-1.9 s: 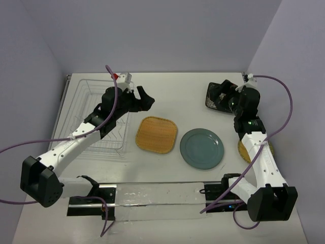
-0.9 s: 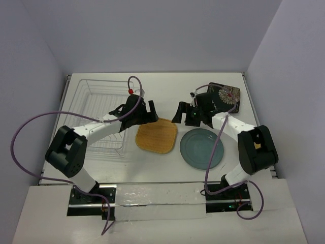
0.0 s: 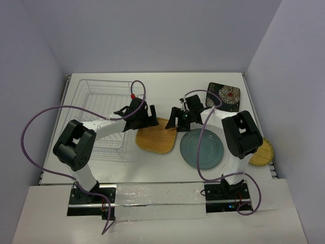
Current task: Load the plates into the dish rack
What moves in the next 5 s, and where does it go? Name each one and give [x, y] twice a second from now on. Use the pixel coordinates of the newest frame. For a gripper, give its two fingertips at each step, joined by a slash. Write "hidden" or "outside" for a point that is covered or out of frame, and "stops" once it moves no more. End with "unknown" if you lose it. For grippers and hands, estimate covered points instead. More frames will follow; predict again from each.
square woven orange plate: [156, 135] [153, 136] [156, 133] [163, 126] [169, 127] [167, 129] [168, 129] [168, 129] [167, 131] [168, 134] [167, 125]
robot's left gripper: [144, 126]/[158, 123] [145, 127]/[159, 124] [147, 123]/[161, 121] [150, 101]/[165, 103] [157, 85]/[164, 101] [164, 106]/[161, 122] [168, 117]/[164, 131] [163, 107]/[161, 125] [164, 104]/[163, 120] [165, 117]/[165, 120] [164, 114]/[164, 114]
robot's right gripper: [166, 128]/[175, 131] [169, 132]/[171, 133] [170, 131]/[171, 132] [178, 115]/[178, 116] [183, 117]/[184, 117] [179, 119]/[180, 119] [179, 118]/[180, 118] [179, 118]/[180, 118] [178, 120]/[179, 119] [177, 121]/[178, 120] [177, 119]/[183, 113]

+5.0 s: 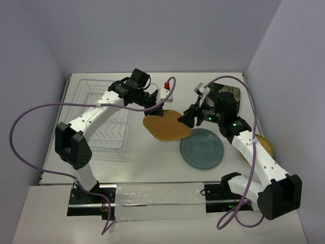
square woven orange plate: [167, 125] [137, 83] [100, 75] [81, 87] [76, 95] [75, 99] [79, 104] [80, 106] [78, 106] [80, 108] [82, 121]
white wire dish rack: [99, 116] [99, 116] [99, 116] [99, 116] [99, 116] [99, 116] [103, 116] [105, 116] stops
robot's left gripper: [164, 114]/[164, 114] [140, 73]/[140, 74] [86, 68]/[86, 68] [74, 95]/[74, 95] [66, 105]/[67, 105] [71, 106]/[72, 106] [77, 107]/[78, 107] [73, 109]/[73, 109] [72, 110]/[73, 110] [71, 111]/[73, 111] [65, 114]/[77, 111]
robot's right gripper: [177, 119]/[183, 112] [189, 103]/[203, 96] [191, 98]/[205, 95] [188, 97]/[199, 94] [185, 99]/[195, 95] [184, 99]/[194, 95] [183, 99]/[192, 95] stops

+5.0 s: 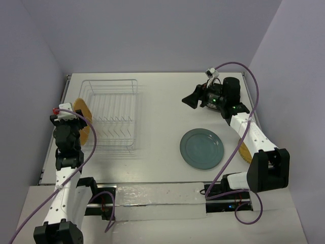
robot's left gripper: [64, 114]/[78, 111] [50, 109]/[70, 101] [54, 89]/[74, 80] [59, 102]/[79, 96] [66, 109]/[79, 106] [67, 112]/[76, 109] [64, 109]/[73, 106] [55, 113]/[72, 104] [40, 90]/[61, 79] [122, 85]/[138, 87] [168, 110]/[181, 116]
robot's right gripper: [182, 99]/[190, 95] [182, 99]/[191, 95] [190, 97]/[203, 95] [188, 101]/[201, 101] [187, 104]/[198, 103] [186, 104]/[198, 104] [187, 104]/[198, 103] [187, 103]/[198, 102] [191, 99]/[204, 99] [209, 120]/[221, 129] [217, 136]/[227, 149]

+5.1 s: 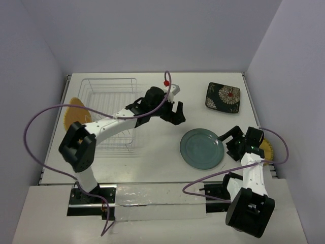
round teal plate: [202, 148] [200, 148] [198, 147] [197, 146] [198, 142] [199, 139] [202, 135] [196, 120] [181, 127] [175, 130] [174, 122]
robot's left gripper: [173, 113]/[185, 120] [178, 128]/[190, 133] [178, 139]/[183, 140] [181, 137]/[181, 137] [181, 134]/[181, 134] [182, 135]/[182, 135] [177, 129]/[188, 133] [173, 87]/[182, 102] [176, 101]/[173, 120] [174, 117]/[171, 127] [172, 118]/[172, 119]
robot's right gripper: [218, 138]/[227, 152] [214, 142]/[221, 155] [208, 141]/[215, 153] [207, 142]/[214, 152] [202, 138]/[209, 145] [202, 135]/[207, 141] [210, 133]/[211, 135] [202, 121]/[204, 121] [187, 124]/[188, 122] [182, 127]/[183, 125] [182, 122]/[184, 116]

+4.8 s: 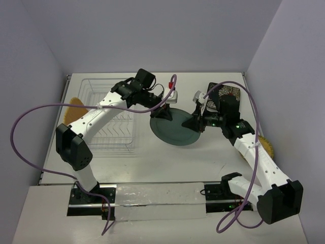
round teal plate: [175, 127] [171, 115] [156, 94] [121, 82] [102, 96] [97, 104] [93, 112] [90, 116] stops
robot's left gripper: [172, 119]/[172, 119] [168, 114]/[168, 115] [150, 84]/[151, 85] [112, 81]/[114, 81] [86, 96]/[88, 96] [80, 108]/[82, 108] [82, 112]/[84, 112] [86, 115]/[88, 115] [77, 110]/[93, 111] [64, 97]/[85, 95] [84, 68]/[105, 64]
robot's right gripper: [182, 124]/[183, 121] [182, 109]/[191, 95] [203, 78]/[223, 73] [206, 75]/[225, 75] [209, 76]/[225, 78] [210, 77]/[224, 79] [210, 79]/[224, 81] [211, 79]/[224, 82] [210, 80]/[223, 82] [208, 81]/[221, 83] [218, 81]/[230, 87]

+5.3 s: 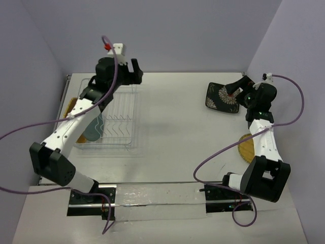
black square floral plate: [223, 98] [223, 98] [223, 98] [223, 98] [222, 97] [219, 94] [215, 96] [201, 93] [183, 107] [175, 116] [171, 121]
robot's left gripper: [124, 72]/[142, 72] [148, 85]/[162, 87] [151, 89]/[165, 91] [152, 90]/[166, 92] [151, 92]/[165, 93] [151, 91]/[165, 93] [151, 93]/[165, 94] [157, 86]/[170, 92] [164, 75]/[172, 88] [169, 96]/[172, 108] [166, 114]/[166, 118]
robot's right gripper: [227, 85]/[238, 95] [237, 93]/[247, 104] [234, 99]/[244, 108] [231, 102]/[241, 111] [229, 101]/[237, 109] [231, 105]/[231, 105] [228, 105]/[228, 105] [218, 98]/[218, 98] [200, 113]/[200, 113] [190, 120]/[190, 120] [189, 122]/[189, 122]

